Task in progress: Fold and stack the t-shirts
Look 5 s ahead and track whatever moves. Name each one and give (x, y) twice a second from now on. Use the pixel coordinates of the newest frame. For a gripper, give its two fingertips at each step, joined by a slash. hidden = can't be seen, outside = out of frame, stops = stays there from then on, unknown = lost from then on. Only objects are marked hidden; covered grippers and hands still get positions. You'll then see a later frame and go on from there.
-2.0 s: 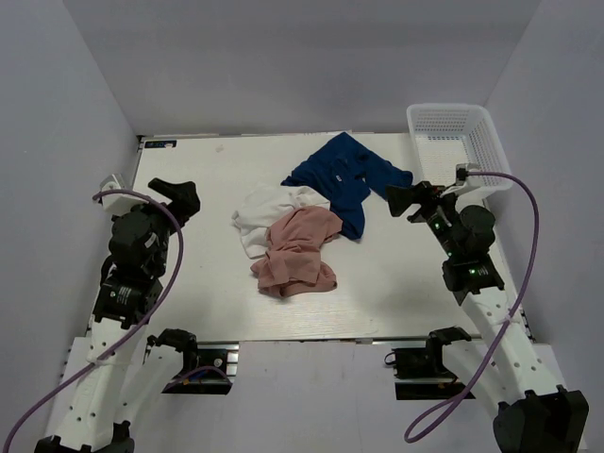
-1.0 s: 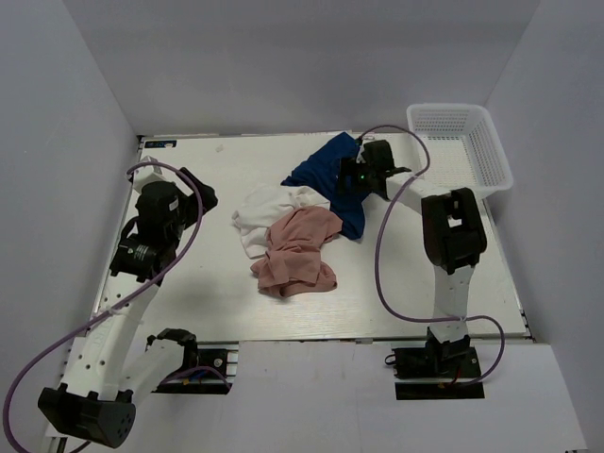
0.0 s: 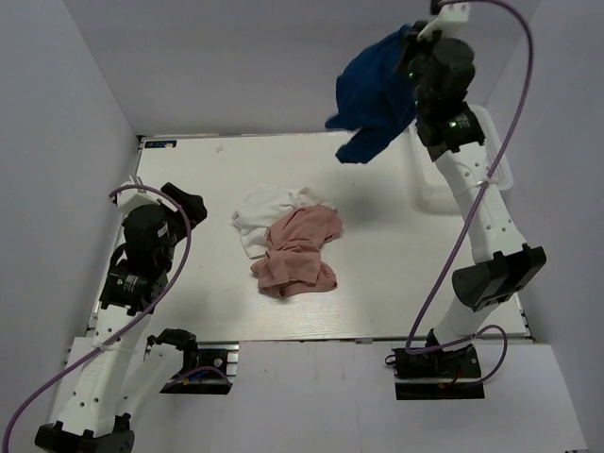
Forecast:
dark blue t-shirt: (379, 93) (469, 99) (456, 163) (456, 163) (456, 163) (456, 163) (456, 163) (456, 163) (456, 163) hidden hidden
pink t-shirt: (297, 251) (297, 251) (297, 251) (297, 251) (297, 251) (297, 244) (330, 186) (401, 126) (469, 98) (454, 144) (446, 151)
robot's left gripper: (172, 217)/(199, 196) (168, 217)/(195, 196) (174, 215)/(202, 195) (182, 217)/(209, 199) (186, 218)/(214, 200) (186, 218)/(214, 200) (187, 218)/(214, 200) (184, 219)/(213, 202) (181, 223)/(210, 204) (184, 224)/(213, 206) (187, 224)/(217, 207)
robot's right gripper: (406, 36)/(407, 36) (477, 47)/(478, 47) (428, 125)/(460, 123) (316, 200)/(340, 186) (308, 245)/(329, 230) (314, 217)/(314, 217) (349, 139)/(349, 139) (460, 11)/(460, 11) (536, 6)/(536, 6) (472, 119)/(475, 119) (438, 153)/(458, 156)

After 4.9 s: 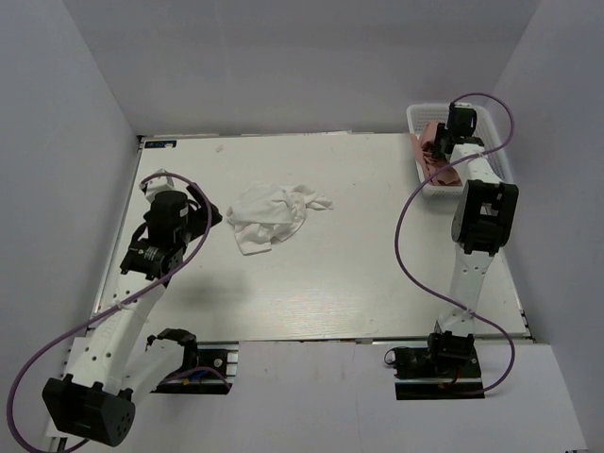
white t-shirt with robot arm print: (271, 215) (271, 215) (271, 215) (272, 215) (277, 210) (296, 212) (312, 242) (313, 269) (302, 249) (302, 249) (306, 245)
robot's left gripper: (186, 224)/(215, 207) (208, 227)/(237, 214) (236, 265)/(264, 255) (244, 256)/(252, 253) (238, 207)/(238, 207) (149, 152)/(149, 152) (47, 162)/(47, 162) (184, 199)/(198, 187) (178, 228)/(201, 207) (192, 225)/(216, 207) (192, 218)/(216, 200)
robot's right gripper: (441, 153)/(455, 154) (452, 110)/(485, 115) (345, 163)/(370, 153) (316, 207)/(333, 190) (329, 194)/(329, 194) (418, 110)/(418, 110) (552, 108)/(552, 108) (390, 137)/(390, 137) (358, 187)/(387, 183) (341, 273)/(366, 270) (344, 244)/(371, 246)

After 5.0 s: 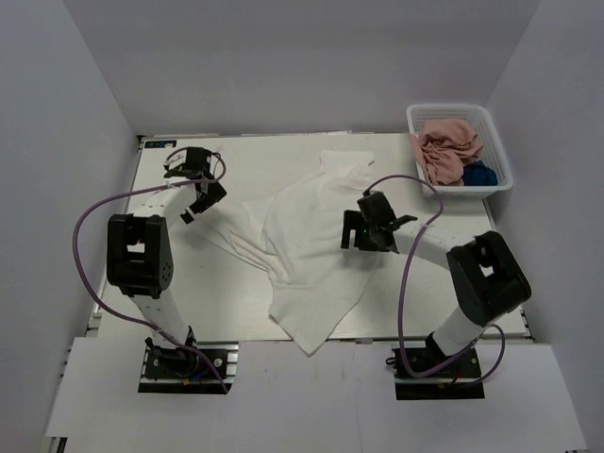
white t-shirt with robot arm print: (306, 244) (309, 240) (310, 238) (309, 237) (307, 232) (295, 206) (309, 200) (275, 260) (289, 244) (301, 223) (302, 220)
robot's left gripper: (192, 218)/(216, 200) (197, 221)/(216, 207) (207, 214)/(207, 214) (198, 209)/(198, 209) (196, 206)/(196, 206) (180, 155)/(180, 155) (72, 126)/(72, 126) (82, 132)/(82, 132) (190, 170)/(190, 170) (200, 159)/(223, 145) (196, 164)/(222, 149)
robot's right gripper: (344, 244)/(371, 246) (358, 220)/(386, 217) (319, 282)/(339, 263) (324, 341)/(337, 317) (330, 310)/(330, 310) (375, 182)/(375, 182) (518, 90)/(518, 90) (470, 94)/(470, 94) (392, 97)/(392, 97) (349, 153)/(373, 144) (354, 161)/(383, 159)

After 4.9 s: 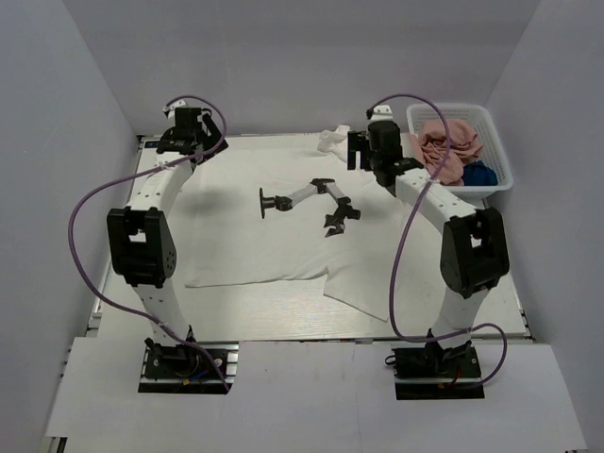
white t-shirt with robot arm print: (302, 220) (302, 220) (302, 220) (305, 223) (306, 224) (306, 224) (306, 224) (305, 222) (304, 212) (303, 200) (302, 192)
robot's left gripper: (195, 160)/(221, 145) (200, 237)/(226, 220) (203, 260)/(228, 243) (194, 263)/(218, 241) (184, 297)/(204, 272) (197, 284)/(197, 284) (196, 285)/(196, 285) (195, 272)/(195, 272) (197, 241)/(197, 241) (198, 214)/(198, 214) (188, 214)/(209, 196)
robot's right gripper: (354, 156)/(382, 154) (354, 225)/(381, 226) (358, 240)/(385, 244) (364, 239)/(392, 243) (372, 261)/(401, 264) (365, 295)/(393, 294) (359, 327)/(386, 319) (368, 301)/(368, 301) (368, 235)/(368, 235) (376, 194)/(376, 194) (375, 178)/(375, 178)

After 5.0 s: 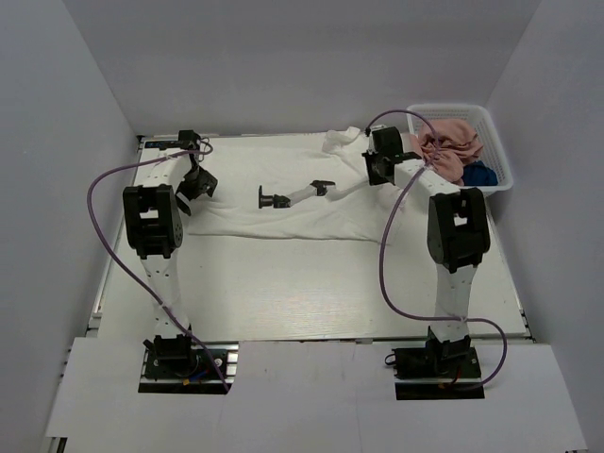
robot's left gripper: (188, 214)/(209, 196) (182, 207)/(204, 190) (206, 218)/(229, 201) (213, 227)/(237, 210) (210, 228)/(234, 212) (201, 231)/(225, 216) (197, 230)/(221, 215) (197, 230)/(221, 215) (196, 230)/(220, 215) (192, 231)/(215, 215) (189, 231)/(213, 215)
robot's right gripper: (375, 178)/(375, 178) (360, 162)/(380, 156) (377, 202)/(406, 201) (371, 224)/(393, 227) (387, 225)/(390, 225) (398, 226)/(409, 225) (391, 233)/(408, 231) (374, 233)/(388, 234) (388, 229)/(392, 229) (411, 218)/(411, 218) (411, 209)/(411, 209)

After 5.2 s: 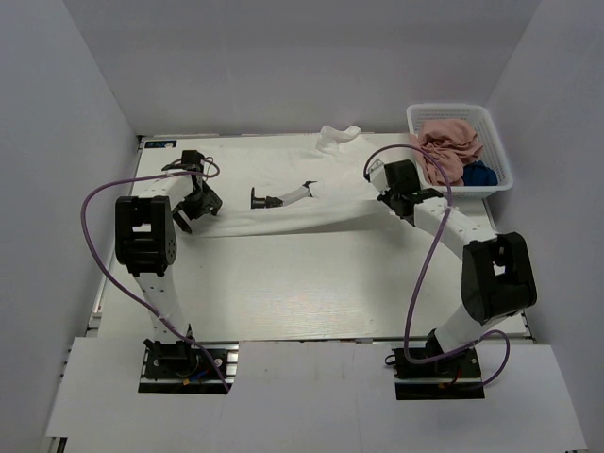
white t-shirt with robot arm print: (296, 188) (296, 190) (296, 192) (295, 193) (295, 193) (295, 193) (295, 197) (302, 232) (304, 239) stops
robot's left gripper: (189, 231)/(212, 215) (189, 232)/(212, 215) (188, 231)/(212, 215) (188, 231)/(212, 215) (188, 231)/(212, 216) (188, 232)/(212, 217) (188, 239)/(212, 222) (190, 286)/(213, 264) (178, 217)/(201, 195) (175, 206)/(197, 188) (185, 203)/(201, 192)
robot's right gripper: (412, 202)/(412, 202) (414, 222)/(414, 222) (403, 231)/(431, 219) (376, 213)/(404, 208) (404, 207)/(433, 208) (361, 202)/(387, 198) (354, 225)/(378, 225) (367, 267)/(392, 271) (364, 187)/(392, 191) (363, 149)/(387, 155) (361, 161)/(377, 165)

